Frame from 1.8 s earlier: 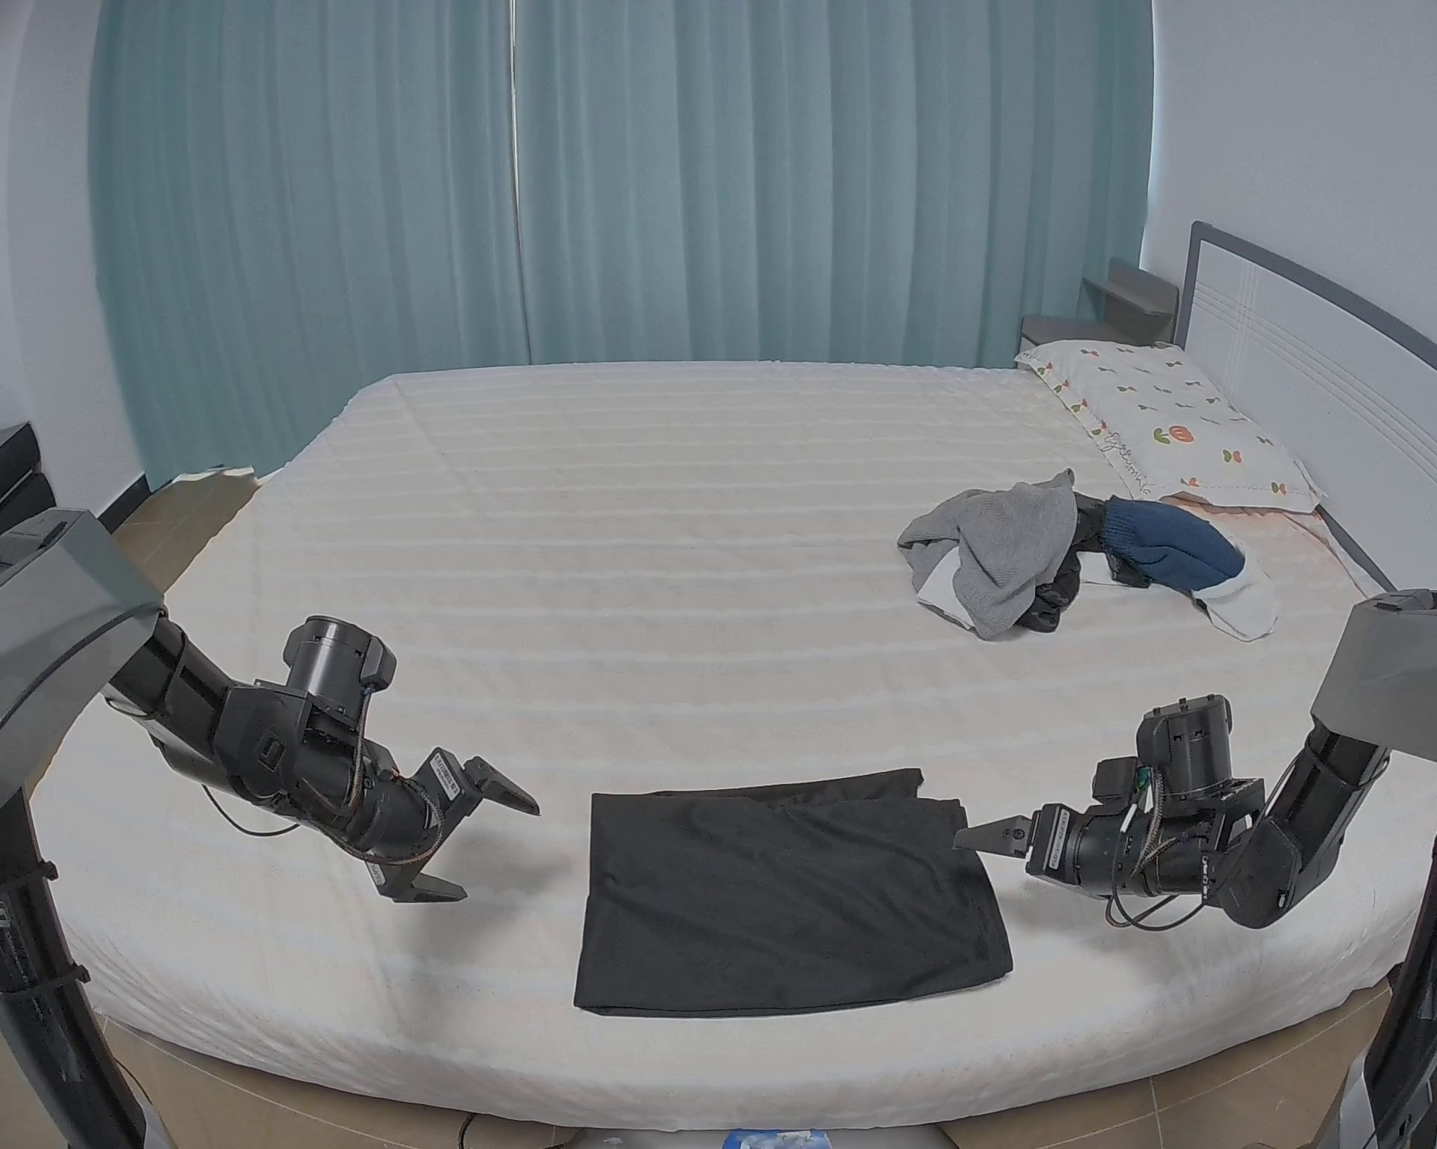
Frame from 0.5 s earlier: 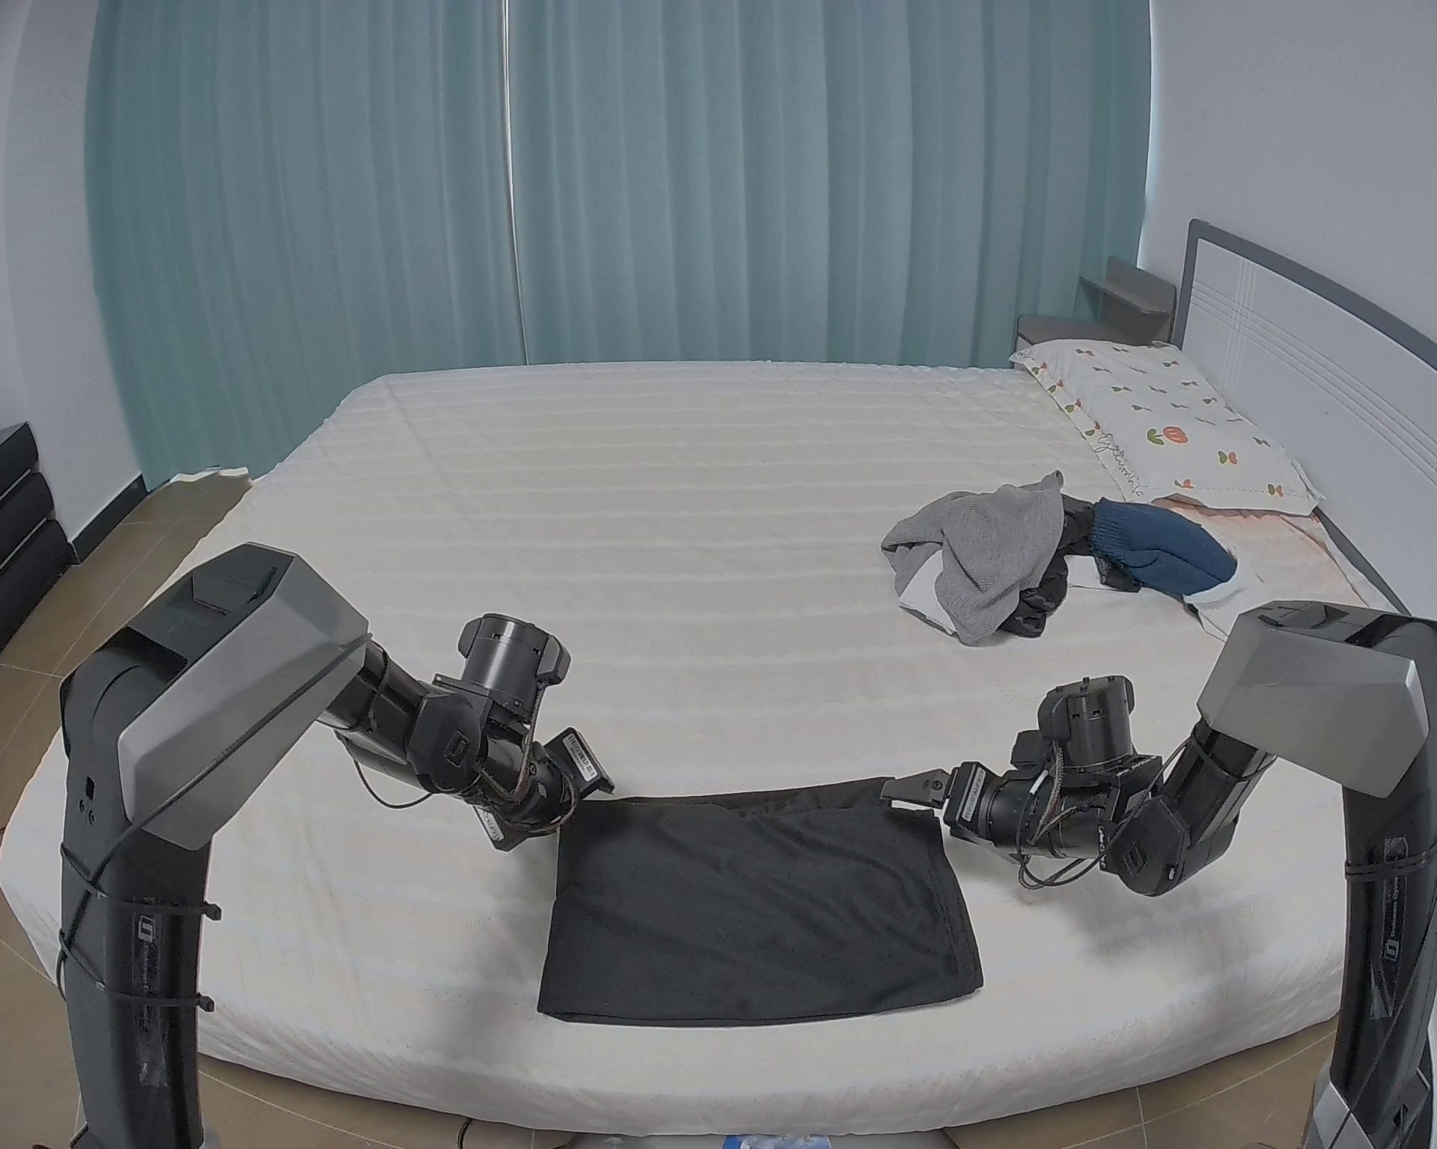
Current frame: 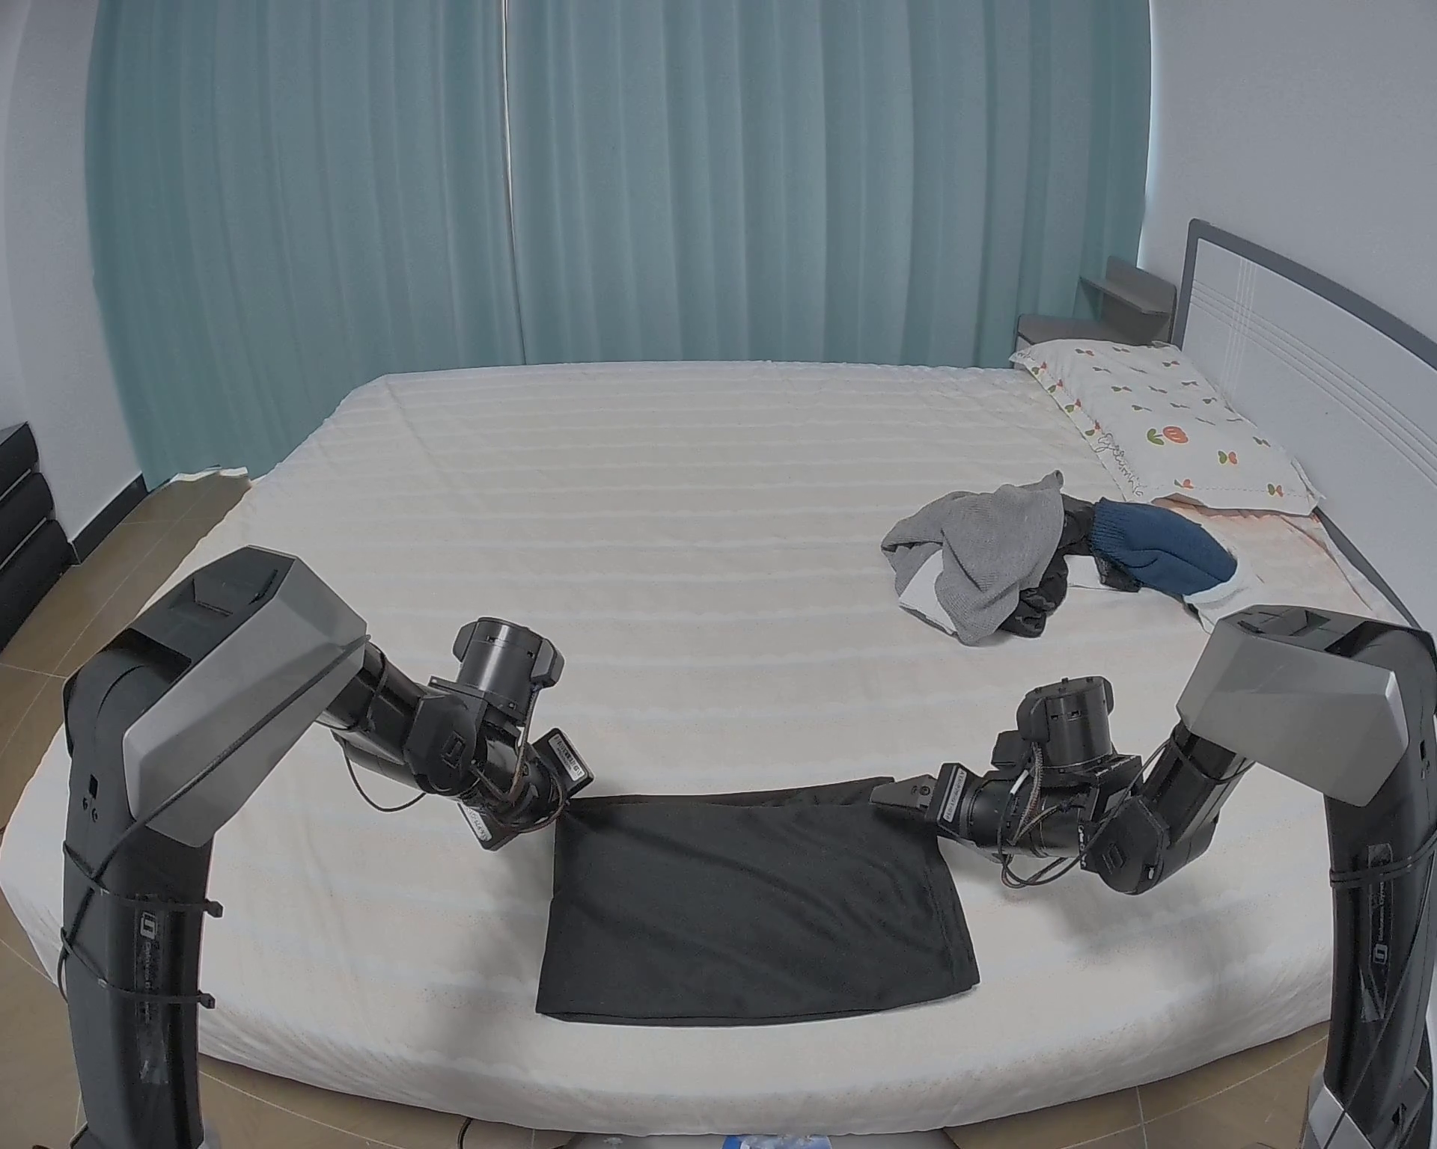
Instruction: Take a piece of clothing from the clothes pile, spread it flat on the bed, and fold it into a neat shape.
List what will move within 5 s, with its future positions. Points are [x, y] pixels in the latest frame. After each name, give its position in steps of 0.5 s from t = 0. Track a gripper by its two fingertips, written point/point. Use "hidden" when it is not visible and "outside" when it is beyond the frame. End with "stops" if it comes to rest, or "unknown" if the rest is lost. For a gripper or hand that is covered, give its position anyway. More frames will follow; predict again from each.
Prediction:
robot's left gripper: [557, 808]/[561, 805] [557, 811]/[562, 808] [556, 813]/[561, 810] [556, 812]/[560, 809] [553, 812]/[558, 809] [553, 813]/[557, 809] [554, 812]/[558, 809] [533, 829]/[579, 796] [529, 855]/[606, 790] [536, 876]/[617, 838] [553, 892]/[639, 863]
robot's right gripper: [883, 788]/[926, 813] [917, 783]/[920, 785] [910, 757]/[913, 759] [896, 758]/[922, 773] [909, 827]/[979, 863] [952, 920]/[971, 928] [967, 939]/[971, 941] [942, 932]/[999, 949] [971, 867]/[1031, 906] [997, 857]/[1046, 901] [1000, 859]/[1049, 904]

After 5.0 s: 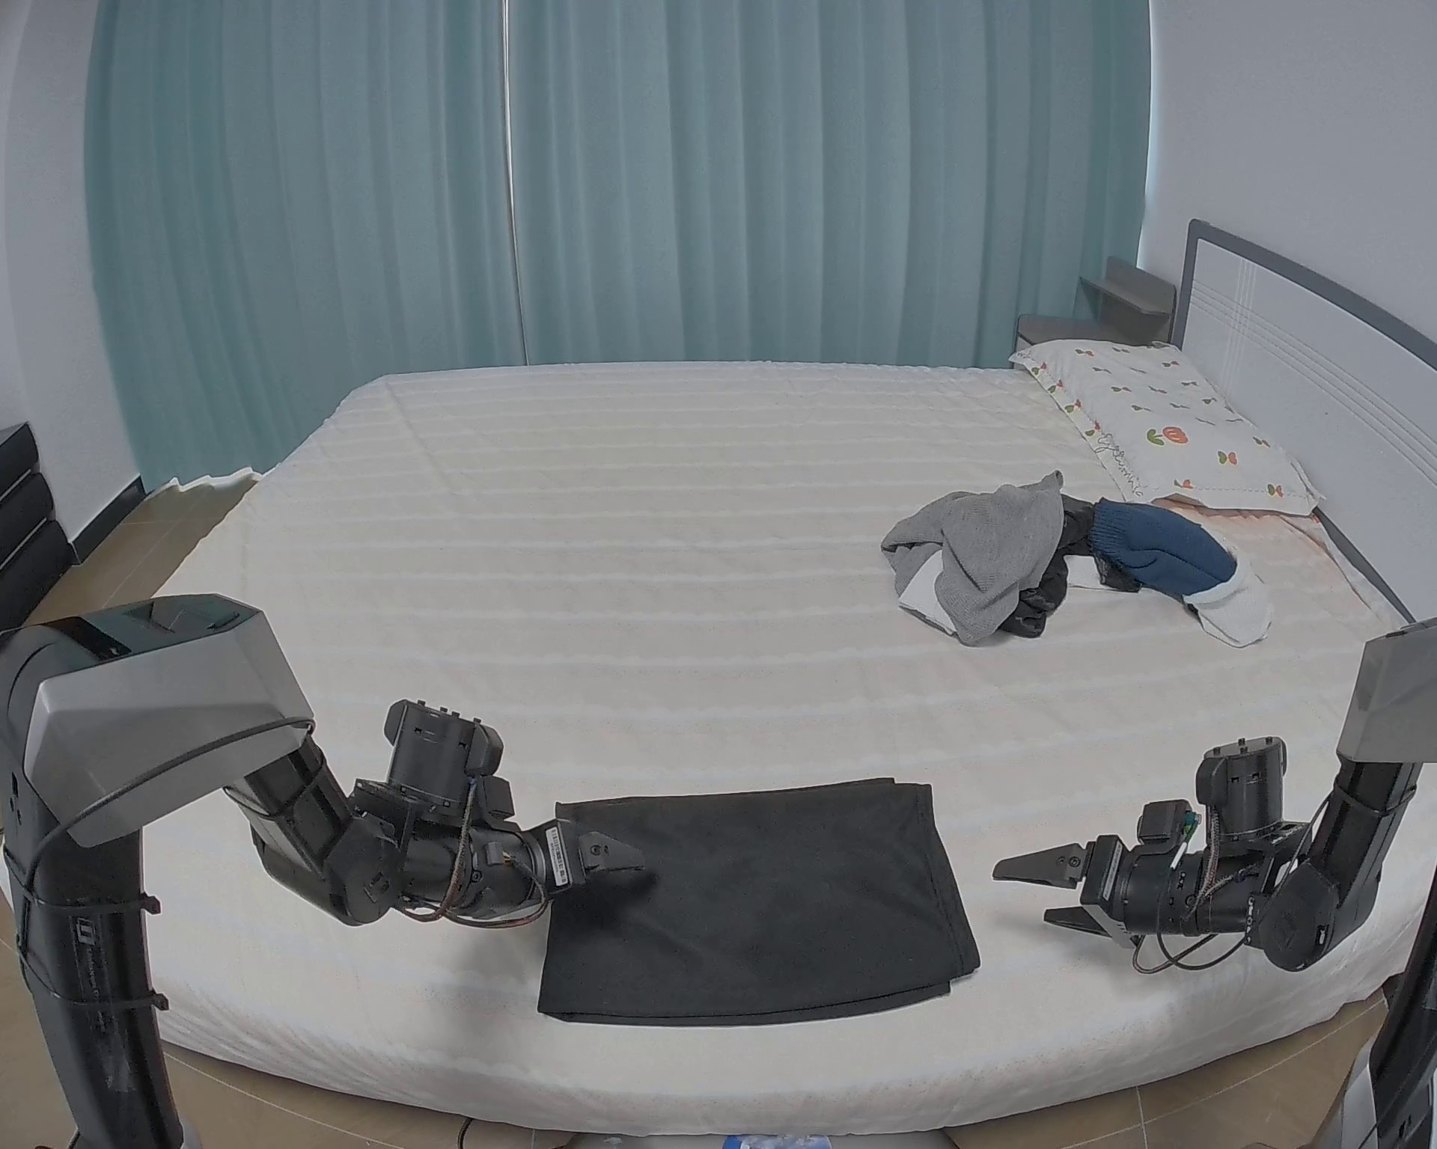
robot's left gripper: [553, 892]/[639, 863] [581, 886]/[587, 884] [578, 879]/[585, 877] [575, 877]/[581, 875] [569, 877]/[575, 875] [552, 881]/[558, 879] [546, 891]/[552, 888] [565, 904]/[572, 901] [530, 916]/[621, 874] [465, 866]/[550, 806] [301, 756]/[383, 683]
robot's right gripper: [1000, 859]/[1049, 904] [1002, 860]/[1050, 904] [1005, 845]/[1050, 893] [1004, 849]/[1050, 896] [1002, 847]/[1048, 894] [998, 848]/[1044, 895] [996, 851]/[1042, 898] [993, 854]/[1039, 900] [989, 860]/[1038, 904] [997, 846]/[1056, 883] [1123, 762]/[1186, 779]

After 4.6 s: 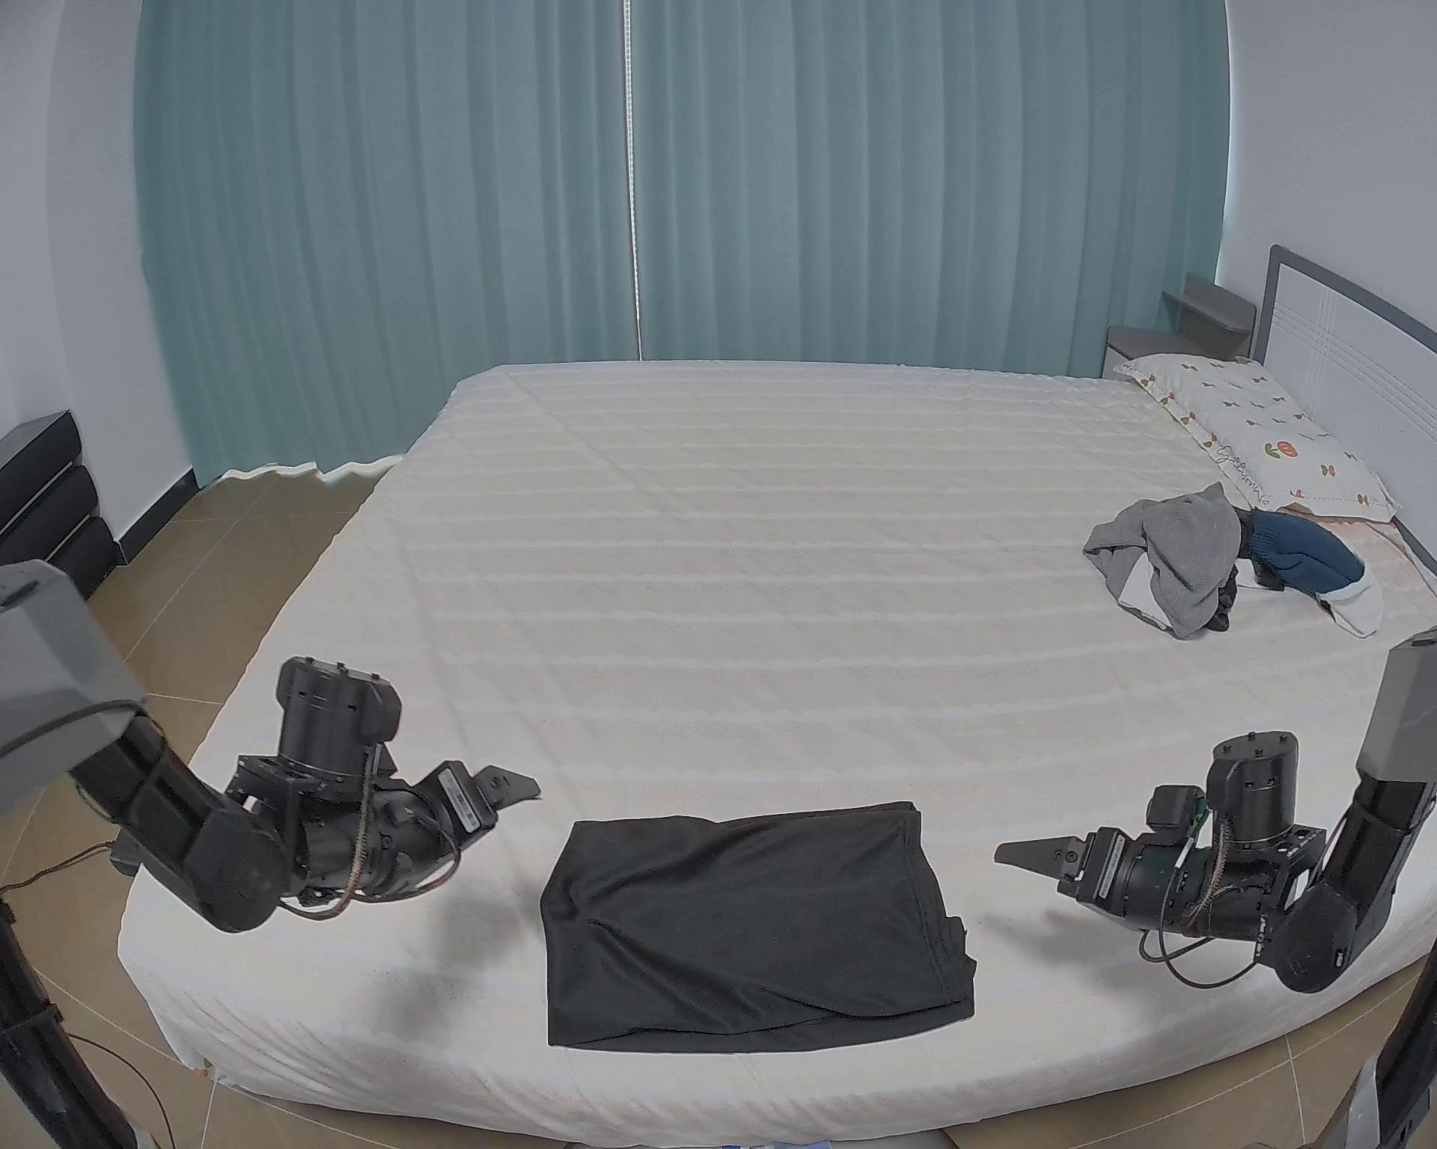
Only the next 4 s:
robot's left gripper: [438, 844]/[521, 781] [259, 738]/[342, 666] [71, 748]/[139, 684] outside/[5, 846] outside/[24, 904] [28, 939]/[111, 963] [77, 963]/[178, 1019] [70, 956]/[172, 1013] unknown
robot's right gripper: [1010, 835]/[1071, 867] [1162, 761]/[1225, 772] [1285, 897]/[1344, 869] [1323, 1008]/[1404, 941] [1348, 975]/[1427, 912] stops

